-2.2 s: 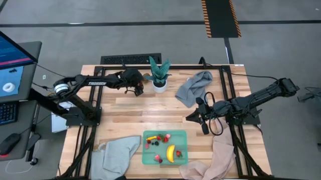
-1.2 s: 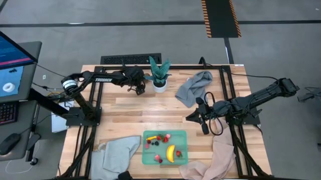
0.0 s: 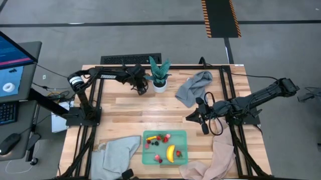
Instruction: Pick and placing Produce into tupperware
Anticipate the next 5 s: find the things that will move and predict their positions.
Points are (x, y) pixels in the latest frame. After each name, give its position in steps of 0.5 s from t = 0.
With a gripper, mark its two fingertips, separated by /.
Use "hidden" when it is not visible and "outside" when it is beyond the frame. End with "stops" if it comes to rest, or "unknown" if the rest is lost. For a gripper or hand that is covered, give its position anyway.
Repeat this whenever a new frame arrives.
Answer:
robot's left gripper: (143, 84)/(145, 86) (143, 85)/(143, 85) (139, 85)/(139, 85) (135, 86)/(135, 87) (134, 87)/(134, 87) (137, 87)/(138, 87) (135, 85)/(140, 87) (137, 85)/(141, 87) (138, 85)/(141, 86) (136, 84)/(140, 85) (135, 84)/(138, 85)

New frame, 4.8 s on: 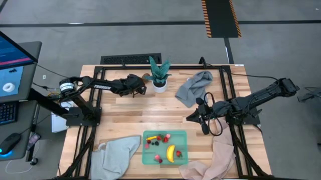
large red strawberry: hidden hidden hidden hidden hidden hidden hidden (142, 88) (150, 103) (157, 121) (161, 134)
robot's left gripper: (135, 84)/(139, 85) (136, 83)/(140, 84) (136, 83)/(140, 84) (135, 84)/(139, 85) (137, 84)/(137, 84) (135, 84)/(135, 84) (132, 81)/(132, 81) (136, 88)/(136, 88) (144, 103)/(144, 103) (153, 124)/(153, 124) (158, 140)/(158, 140)

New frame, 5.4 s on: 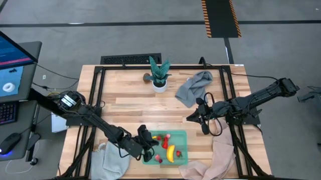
robot's left gripper: (158, 143)/(158, 143) (159, 140)/(159, 142) (149, 120)/(151, 122) (136, 102)/(138, 104) (131, 97)/(133, 99) (132, 84)/(133, 87) (131, 72)/(133, 75) (131, 70)/(132, 73) (132, 68)/(133, 70) (133, 65)/(134, 71) (136, 65)/(138, 75)

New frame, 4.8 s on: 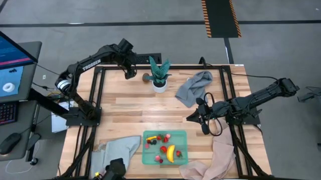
robot's left gripper: (134, 64)/(136, 73) (139, 68)/(140, 78) (141, 70)/(140, 80) (143, 70)/(141, 80) (141, 72)/(141, 81) (140, 71)/(142, 80) (141, 70)/(143, 80) (143, 72)/(145, 81) (145, 73)/(146, 82) (146, 74)/(147, 84) (147, 75)/(148, 84)

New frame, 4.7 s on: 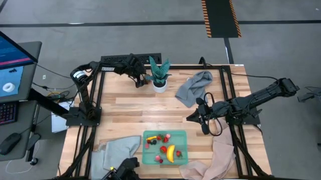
brown kiwi: (147, 78) (147, 79) (147, 79) (147, 79) (147, 78) (144, 72) (139, 58) (139, 57) (146, 77) (153, 103) (160, 128)
robot's left gripper: (147, 74)/(148, 84) (147, 76)/(149, 85) (148, 76)/(149, 84) (148, 77)/(149, 84) (146, 76)/(148, 82) (143, 70)/(145, 76) (138, 55)/(141, 62) (139, 52)/(141, 60) (148, 71)/(147, 80) (155, 99)/(152, 109) (163, 123)/(159, 134)

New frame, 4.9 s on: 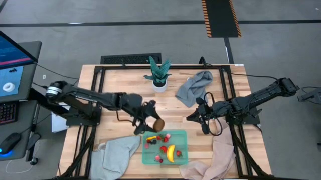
brown kiwi: (159, 125) (166, 138) (169, 139) (169, 138) (169, 139) (169, 142) stops
robot's left gripper: (161, 120)/(157, 131) (168, 133)/(164, 144) (170, 135)/(168, 145) (170, 135)/(169, 145) (170, 135)/(169, 146) (171, 134)/(170, 147) (175, 127)/(171, 140) (157, 106)/(157, 121) (139, 103)/(138, 117) (131, 100)/(130, 114) (127, 99)/(126, 112)

